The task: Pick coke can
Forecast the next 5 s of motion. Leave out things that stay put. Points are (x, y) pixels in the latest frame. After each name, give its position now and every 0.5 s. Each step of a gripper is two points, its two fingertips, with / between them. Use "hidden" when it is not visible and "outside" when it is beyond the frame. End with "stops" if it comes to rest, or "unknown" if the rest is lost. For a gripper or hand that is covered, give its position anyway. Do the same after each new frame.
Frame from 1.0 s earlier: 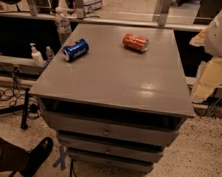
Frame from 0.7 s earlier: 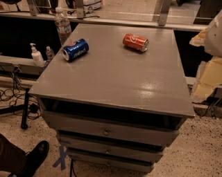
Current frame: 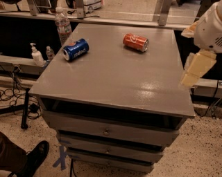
robot gripper: (182, 87)/(183, 34) (171, 72)/(180, 27) (160, 58)/(177, 21) (158, 57)/(176, 21) (145, 49)/(165, 19) (132, 43)/(153, 18) (126, 45)/(145, 22) (122, 47)/(140, 25) (125, 48)/(140, 27) (128, 47)/(140, 33) (130, 44)/(141, 32)

